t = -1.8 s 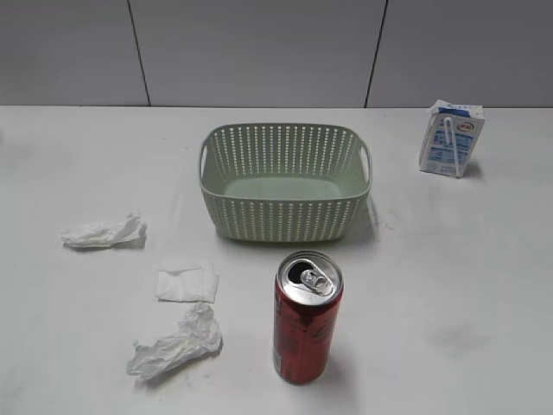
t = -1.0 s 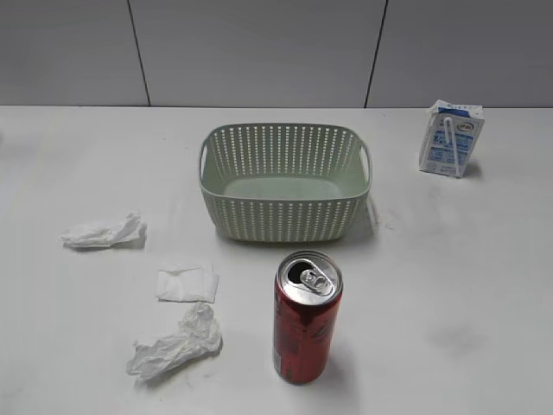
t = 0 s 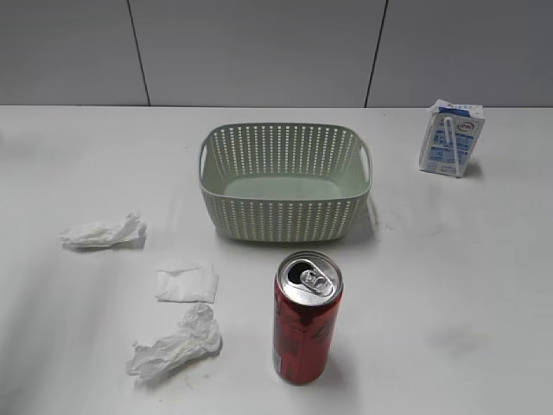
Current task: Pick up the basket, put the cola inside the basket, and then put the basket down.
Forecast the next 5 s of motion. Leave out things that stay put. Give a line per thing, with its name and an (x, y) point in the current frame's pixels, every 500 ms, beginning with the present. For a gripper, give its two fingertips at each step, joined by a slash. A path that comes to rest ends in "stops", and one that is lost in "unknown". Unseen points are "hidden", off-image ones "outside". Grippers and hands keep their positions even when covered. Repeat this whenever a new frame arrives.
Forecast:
green plastic basket: (285, 182) (285, 182) (285, 182) (285, 182) (286, 182) (286, 170) (257, 146) (262, 140) stops
red cola can: (308, 317) (308, 317) (308, 317) (308, 317) (308, 317) (308, 317) (308, 317) (308, 317) (308, 317) (313, 272) (325, 167)
robot's left gripper: outside (127, 74)/(166, 72) (179, 131)/(215, 136) (190, 182)/(224, 186) (206, 194)/(211, 194) (212, 175)/(212, 175) (184, 159)/(184, 159) (189, 155)/(189, 155) (188, 153)/(188, 153) stops
robot's right gripper: outside outside outside outside outside outside outside (362, 253)/(413, 212) (272, 257)/(341, 245) (261, 307)/(327, 294) (276, 306)/(326, 293)

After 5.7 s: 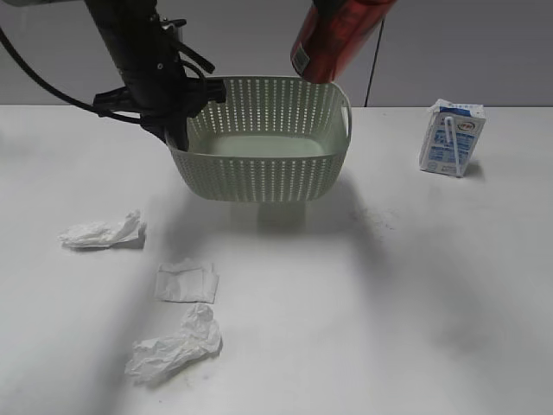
green plastic basket: (259, 138) (258, 138) (257, 139) (257, 143) (263, 142) (267, 153) (270, 163) (276, 171) stops
red cola can: (342, 26) (300, 79) (289, 125) (304, 138) (312, 134) (314, 143) (317, 153) (322, 161) (325, 164) stops
robot's left gripper: (186, 152)/(186, 152) (185, 148)/(185, 148) (185, 148)/(185, 148) (183, 149)/(183, 149) (193, 149)/(193, 149) (200, 152)/(200, 152) (203, 174)/(203, 174) (207, 186)/(217, 185) (168, 179)/(217, 174) (55, 98)/(108, 91) outside
robot's right gripper: (316, 8)/outside (277, 98)/(310, 78) (266, 120)/(298, 101) (257, 106)/(294, 86) (400, 9)/(444, 7) outside outside outside outside stops

